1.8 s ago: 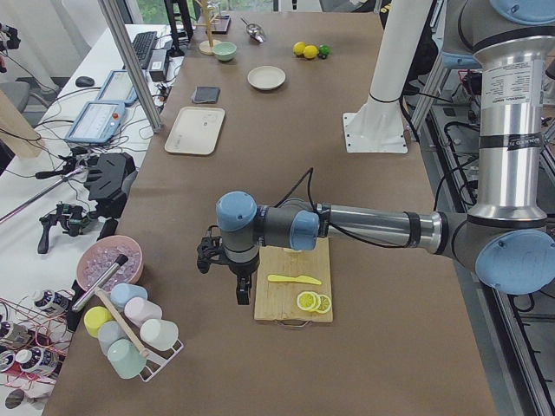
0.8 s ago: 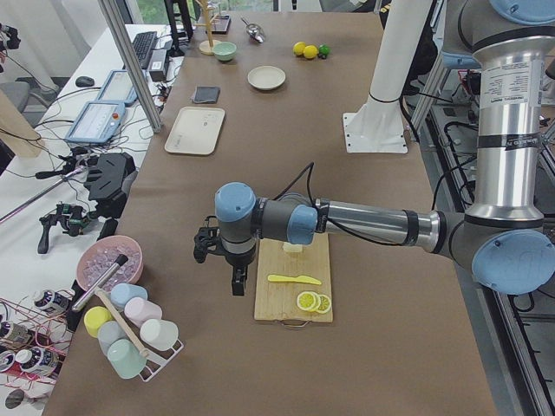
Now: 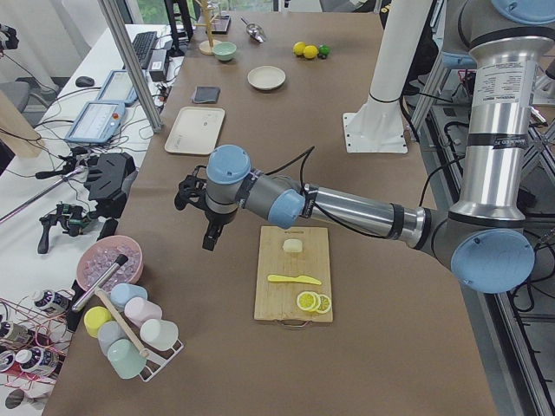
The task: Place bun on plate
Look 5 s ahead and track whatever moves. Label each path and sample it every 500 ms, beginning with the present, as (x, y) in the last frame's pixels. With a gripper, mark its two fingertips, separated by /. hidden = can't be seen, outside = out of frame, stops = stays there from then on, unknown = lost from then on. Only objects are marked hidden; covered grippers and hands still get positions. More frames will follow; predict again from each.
cream round plate: (266, 77) (266, 77) (266, 77) (266, 77) (266, 77) (266, 79) (266, 88) (267, 104) (269, 118) (275, 127) (275, 132)
robot's right gripper: (284, 7)/outside (276, 15)/(275, 8) (270, 38)/(270, 31) (263, 61)/(263, 55) (265, 71)/(266, 64) (266, 71)/(266, 70) (264, 73)/(264, 73) (265, 94)/(266, 94) (274, 111)/(274, 111) (278, 117)/(278, 117) (278, 120)/(279, 119)

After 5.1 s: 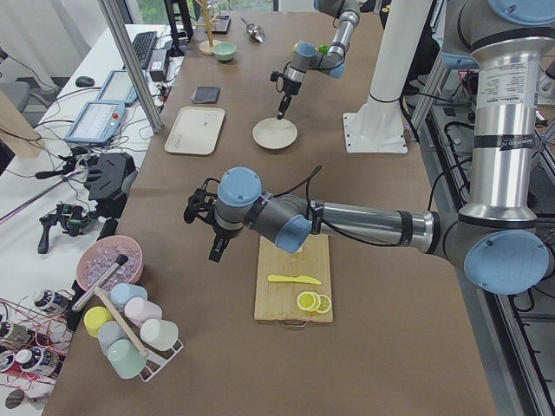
small pale bun: (292, 245) (292, 245) (292, 245) (292, 245) (292, 245) (292, 245) (292, 245) (291, 240) (290, 231) (285, 200) (278, 163)
robot's left gripper: (216, 255)/(229, 228) (219, 253)/(229, 226) (235, 234)/(241, 209) (252, 227)/(258, 205) (276, 251)/(282, 228) (287, 254)/(291, 232) (289, 255)/(293, 236) (290, 251)/(292, 241) (288, 238)/(289, 235) (276, 208)/(277, 206) (270, 166)/(270, 163)
robot's right gripper: (277, 120)/(279, 118) (268, 102)/(272, 96) (263, 63)/(266, 55) (270, 26)/(270, 20) (280, 9)/(279, 3) (283, 6)/outside stops

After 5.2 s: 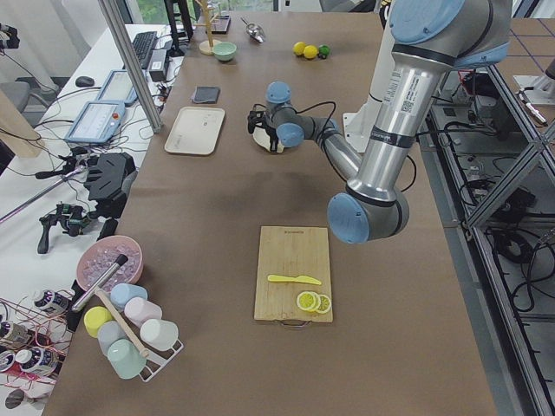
small pale bun: (276, 147) (277, 135) (277, 129) (277, 135) stops
robot's left gripper: (274, 151)/(274, 149) (279, 131)/(279, 129) (277, 132)/(277, 129) (276, 136)/(276, 125) (275, 132)/(276, 119) (265, 133)/(267, 118) (235, 160)/(243, 144) (212, 218)/(227, 197) (228, 283)/(244, 255) (257, 318)/(269, 286) (258, 328)/(270, 296)

